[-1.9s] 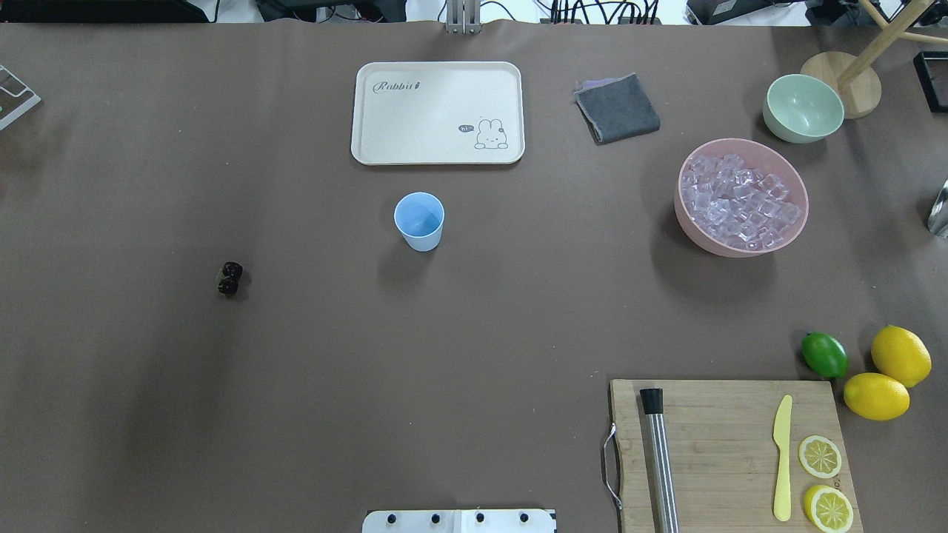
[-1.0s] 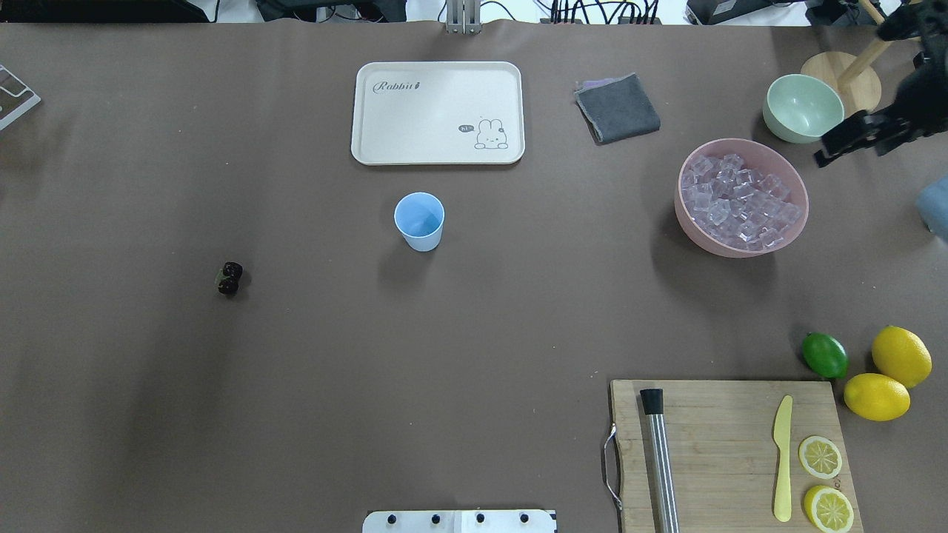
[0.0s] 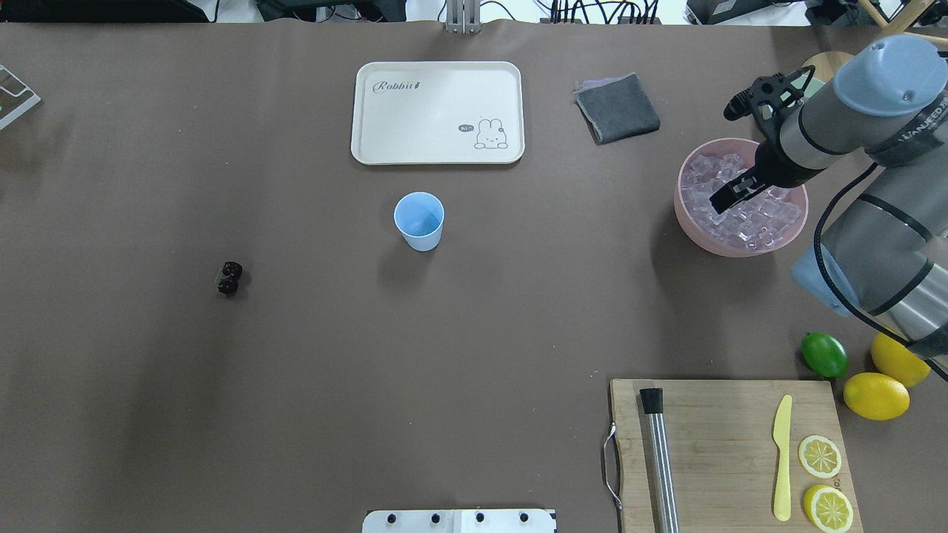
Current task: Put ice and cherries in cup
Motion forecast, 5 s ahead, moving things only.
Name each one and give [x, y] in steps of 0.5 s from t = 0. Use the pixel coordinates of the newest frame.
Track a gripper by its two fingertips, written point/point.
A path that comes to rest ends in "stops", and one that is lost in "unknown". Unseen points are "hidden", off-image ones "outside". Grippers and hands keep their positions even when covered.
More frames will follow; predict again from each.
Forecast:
clear ice cube: [714, 216] [713, 217] [711, 220] [711, 208] [650, 180] [514, 189] [425, 216] [420, 227] stops
robot's right gripper: [718, 208]/[759, 185] [718, 217]/[748, 194] [707, 221]/[731, 203] [710, 202]/[720, 196] [658, 159]/[670, 154] [488, 183]/[502, 181] [406, 219]/[420, 219] [409, 209]/[434, 207] [492, 179]/[547, 173] [676, 190]/[724, 167] [722, 198]/[766, 171]

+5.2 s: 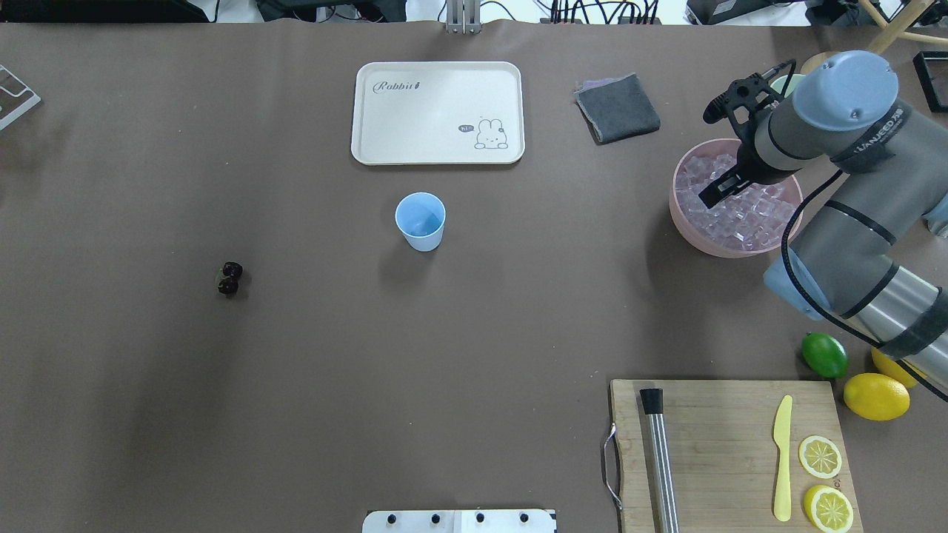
clear ice cube: [709, 212] [710, 212] [711, 208] [688, 189] [588, 185] [420, 208] [416, 218] [427, 224] stops
robot's left gripper: outside outside outside outside outside outside outside outside outside [82, 216]/[136, 213] [170, 241]/[222, 240]
robot's right gripper: [711, 199]/[754, 172] [714, 210]/[753, 184] [714, 210]/[739, 193] [716, 180]/[740, 166] [566, 195]/[595, 187] [414, 204]/[444, 200] [401, 205]/[431, 201] [422, 210]/[479, 203] [574, 205]/[630, 194] [817, 174]/[869, 157] outside

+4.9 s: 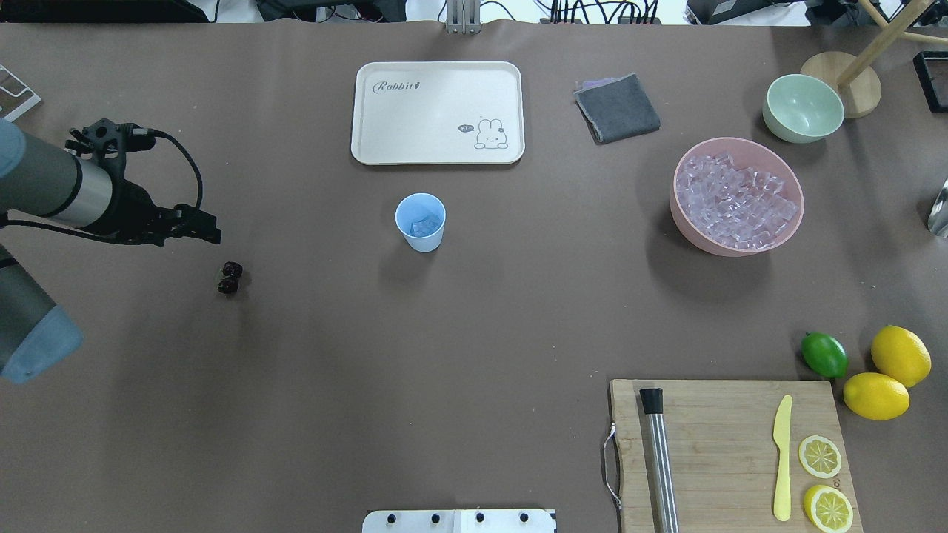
pair of dark cherries: [230, 278] [230, 278] [230, 278] [230, 278] [237, 262] [284, 198] [355, 196] [404, 211] [417, 216] [420, 223] [419, 225]
robot's left gripper: [165, 239]/[217, 237] [190, 256]/[241, 258] [205, 272]/[252, 275] [225, 276]/[245, 277] [232, 258]/[243, 259] [281, 194]/[294, 194] [355, 193]/[368, 190] [399, 205]/[410, 202] [410, 206]/[430, 200] [336, 217]/[392, 199] [85, 185]/[145, 173]

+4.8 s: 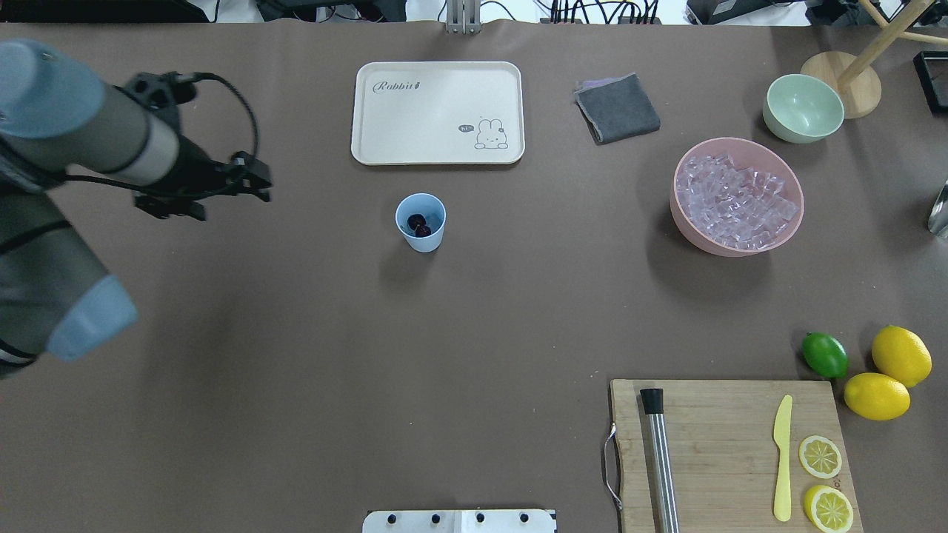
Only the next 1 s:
robot's left gripper: [197, 210]/[255, 193] outside outside

